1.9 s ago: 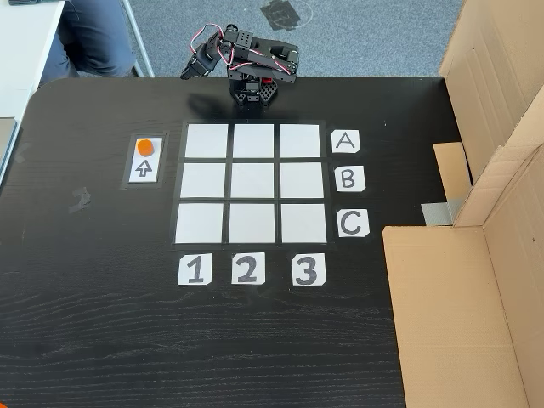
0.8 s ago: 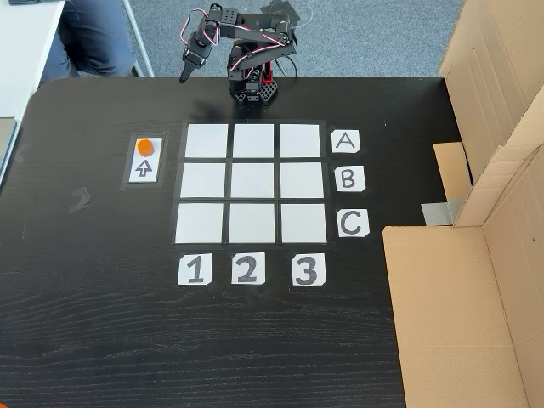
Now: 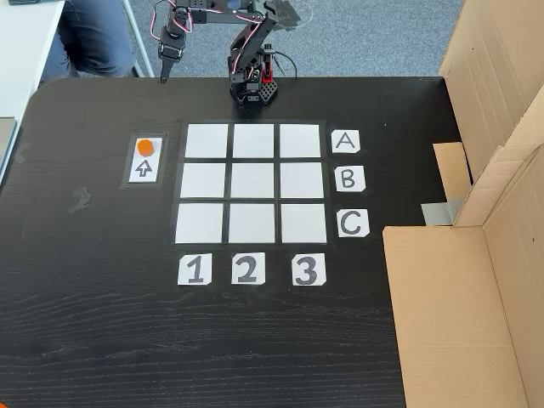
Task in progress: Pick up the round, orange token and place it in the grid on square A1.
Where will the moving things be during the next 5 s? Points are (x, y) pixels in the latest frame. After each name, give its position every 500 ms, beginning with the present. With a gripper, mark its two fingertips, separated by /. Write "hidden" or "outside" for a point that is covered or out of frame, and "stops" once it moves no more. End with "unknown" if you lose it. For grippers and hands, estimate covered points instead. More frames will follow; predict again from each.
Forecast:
round orange token: (145, 147) (145, 147) (145, 147) (145, 147) (145, 147) (145, 147) (145, 147) (145, 147) (143, 144) (137, 132) (146, 114)
gripper: (165, 71)/(163, 82) (153, 81)/(154, 100) (140, 94)/(142, 115) (137, 114)/(138, 135) (141, 130)/(144, 152) (143, 135)/(147, 157) (144, 140)/(148, 160) (145, 143)/(149, 160) (146, 144)/(148, 152) (143, 135)/(145, 144) (139, 104)/(141, 112)

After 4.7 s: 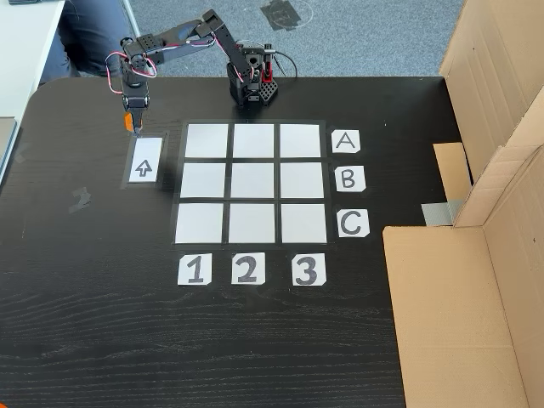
round orange token: (133, 122) (159, 108) (178, 106) (189, 118) (201, 129) (207, 136) stops
gripper: (135, 121)/(136, 130) (152, 96)/(154, 104) (189, 103)/(193, 111) (205, 113)/(210, 120) (204, 127)/(210, 134) (206, 137)/(213, 143) (205, 136)/(212, 142) (207, 133)/(213, 140) (206, 132)/(212, 139) (204, 131)/(213, 144) (185, 129)/(196, 145)

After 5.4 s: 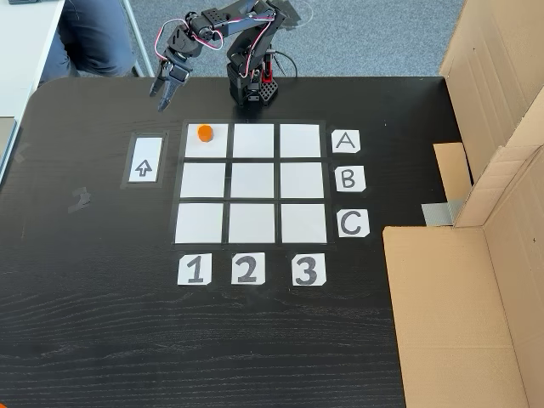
gripper: (153, 99)/(159, 114) (158, 58)/(155, 71) (182, 67)/(178, 77) (187, 72)/(183, 80) (186, 74)/(184, 79) (185, 73)/(185, 73) stops

